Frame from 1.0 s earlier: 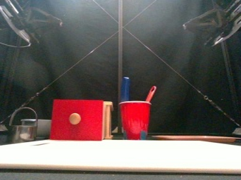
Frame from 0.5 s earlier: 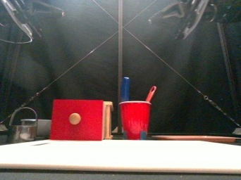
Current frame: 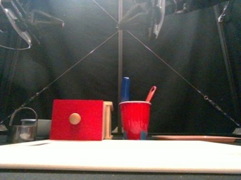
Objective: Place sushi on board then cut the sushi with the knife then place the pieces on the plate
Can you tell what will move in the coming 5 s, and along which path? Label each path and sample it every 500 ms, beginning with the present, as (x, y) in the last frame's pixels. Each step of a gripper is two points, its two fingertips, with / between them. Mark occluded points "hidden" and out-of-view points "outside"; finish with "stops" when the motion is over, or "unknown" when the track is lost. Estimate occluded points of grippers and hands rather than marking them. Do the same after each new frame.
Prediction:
green toy sushi roll: hidden hidden hidden hidden hidden hidden hidden hidden (92, 73) (115, 54) (148, 88)
knife with blue handle: (126, 106) (126, 106) (126, 106) (126, 106) (127, 106) (135, 107) (138, 108) (140, 109) stops
robot's left gripper: (61, 22)/(61, 22) (62, 37)/(62, 37) (61, 44)/(61, 44) (61, 45)/(61, 45) (60, 47)/(60, 47) (59, 50)/(59, 50) (59, 51)/(59, 51) (58, 53)/(58, 53) (58, 54)/(58, 54) (58, 55)/(58, 55) (59, 52)/(59, 52)
robot's right gripper: (123, 25)/(123, 25) (99, 42)/(99, 42) (80, 66)/(80, 66) (84, 76)/(97, 84) (80, 87)/(98, 96) (76, 94)/(95, 103) (75, 103)/(93, 109) (72, 95)/(88, 100) (82, 54)/(95, 64) (109, 34)/(117, 44) (143, 60)/(146, 71)

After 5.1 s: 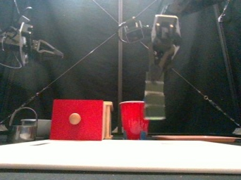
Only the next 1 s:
green toy sushi roll: (155, 95) (149, 104) (149, 100)
robot's left gripper: (59, 53)/(59, 53) (64, 56)/(64, 56) (68, 57)/(68, 57)
robot's right gripper: (148, 72)/(150, 82) (152, 84)/(150, 91) (151, 88)/(146, 89)

